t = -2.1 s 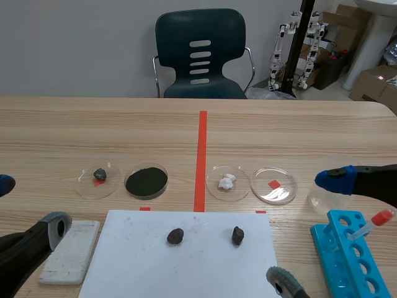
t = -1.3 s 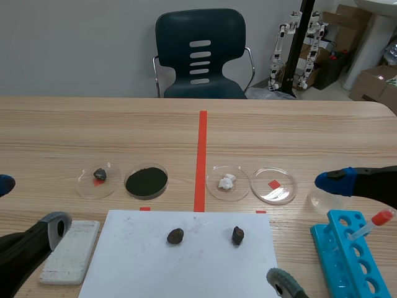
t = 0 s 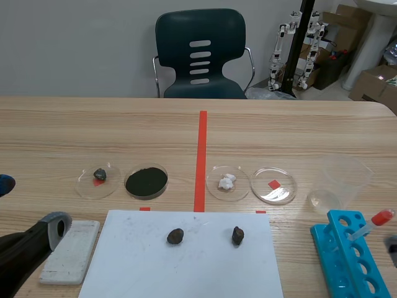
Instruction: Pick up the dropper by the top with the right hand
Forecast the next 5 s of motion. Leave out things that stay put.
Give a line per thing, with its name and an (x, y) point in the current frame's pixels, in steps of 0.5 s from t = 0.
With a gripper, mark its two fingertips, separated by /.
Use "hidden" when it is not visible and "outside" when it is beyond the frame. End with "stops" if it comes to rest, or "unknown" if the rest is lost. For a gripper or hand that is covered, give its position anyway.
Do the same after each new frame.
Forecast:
right gripper: (388, 240)/(396, 177) (349, 235)/(396, 192) (343, 240)/(395, 202) (346, 235)/(396, 201) (349, 232)/(396, 198) (349, 232)/(396, 199) (350, 235)/(396, 203) (358, 228)/(391, 204) (367, 219)/(381, 206) (369, 217)/(375, 210) (370, 217)/(374, 211)

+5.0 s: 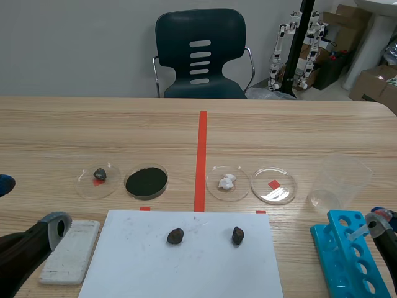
clear dropper with red bulb: (363, 230) (365, 219) (366, 209) (365, 201) (352, 203) (338, 209) (322, 227) (323, 223) stops
right gripper: (370, 217)/(374, 211) (372, 203)/(376, 197) (374, 190)/(378, 183) (373, 179)/(376, 171) (356, 180)/(361, 171) (338, 188)/(343, 179) (319, 211)/(324, 200) (321, 207)/(326, 196) stops

